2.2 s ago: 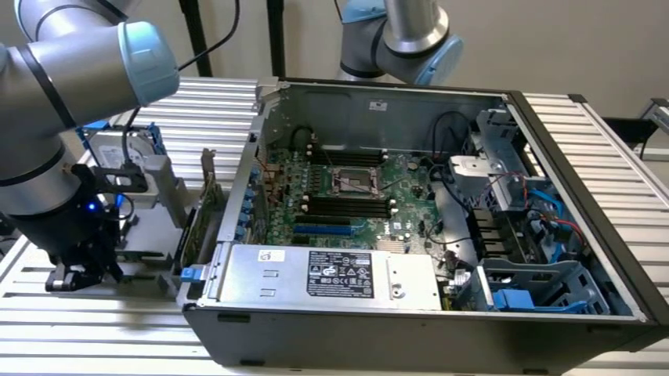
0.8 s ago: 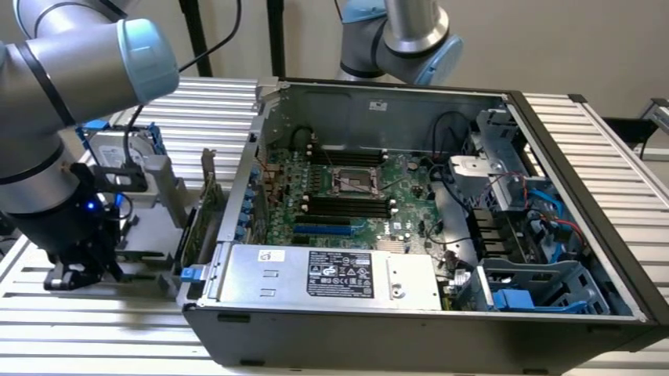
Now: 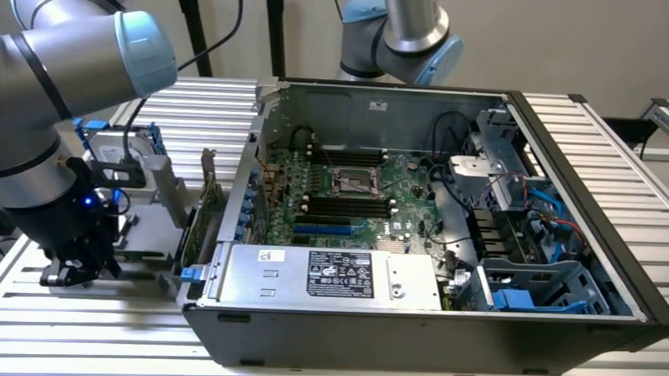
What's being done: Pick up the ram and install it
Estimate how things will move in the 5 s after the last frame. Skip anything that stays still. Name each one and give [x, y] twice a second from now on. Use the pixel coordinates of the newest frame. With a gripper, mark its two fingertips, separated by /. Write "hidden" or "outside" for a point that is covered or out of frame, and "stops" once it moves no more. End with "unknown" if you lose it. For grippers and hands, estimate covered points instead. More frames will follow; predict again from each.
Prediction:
green RAM stick: [107, 274] [102, 267] [96, 259] [88, 251] [84, 241] [83, 231] [93, 220] [103, 208] [114, 193] [127, 179] [144, 171]
gripper: [110, 274]/[109, 276] [107, 269]/[106, 272] [101, 261]/[100, 263] [94, 251]/[93, 253] [90, 241]/[89, 243] [92, 230]/[90, 232] [99, 218]/[97, 220] [111, 205]/[109, 207] [124, 190]/[123, 193] [139, 175]/[138, 177] [157, 163]/[156, 166]

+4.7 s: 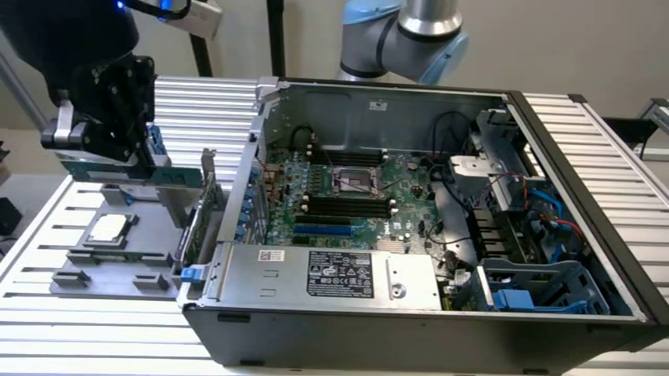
green RAM stick: [132, 173] [152, 170] [172, 167] [196, 165] [222, 164] [247, 163] [273, 162] [299, 161] [320, 158] [336, 156] [348, 151]
gripper: [146, 169]/[145, 171] [166, 162]/[165, 164] [190, 161]/[189, 164] [214, 162]/[213, 164] [238, 162]/[237, 164] [261, 161]/[261, 163] [285, 159]/[285, 161] [309, 157]/[308, 159] [329, 156]/[329, 158] [347, 154]/[347, 156] [359, 150]/[359, 152]

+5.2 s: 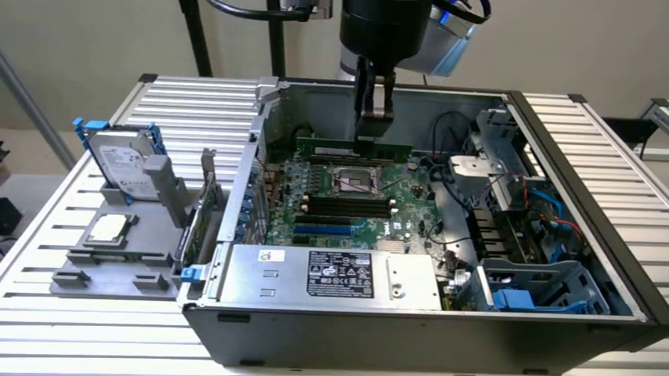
green RAM stick: [353, 149] [360, 143] [365, 136] [367, 135] [367, 135] [367, 135] [366, 135] [365, 137] [364, 142] [364, 148] [363, 154]
gripper: [362, 148]/[362, 149] [368, 141]/[368, 143] [373, 134]/[373, 135] [373, 133]/[373, 135] [373, 133]/[373, 135] [373, 133]/[373, 135] [373, 133]/[373, 135] [373, 135]/[373, 137] [370, 141]/[370, 142] [369, 146]/[370, 147] [368, 153]/[368, 155]

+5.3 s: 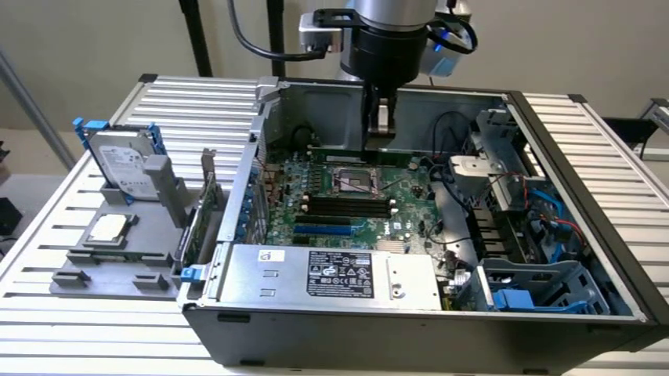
green RAM stick: [363, 158] [362, 163] [360, 168] [359, 173] [358, 178] [356, 183] [356, 185] [355, 189] [353, 193] [352, 197] [350, 199]
gripper: [367, 157]/[368, 159] [367, 164]/[367, 166] [366, 170]/[366, 171] [365, 174]/[365, 176] [364, 179]/[364, 181] [363, 183]/[363, 185] [362, 185]/[362, 187] [361, 189]/[362, 191] [360, 194]/[361, 195] [359, 198]/[360, 199] [359, 201]/[359, 202]

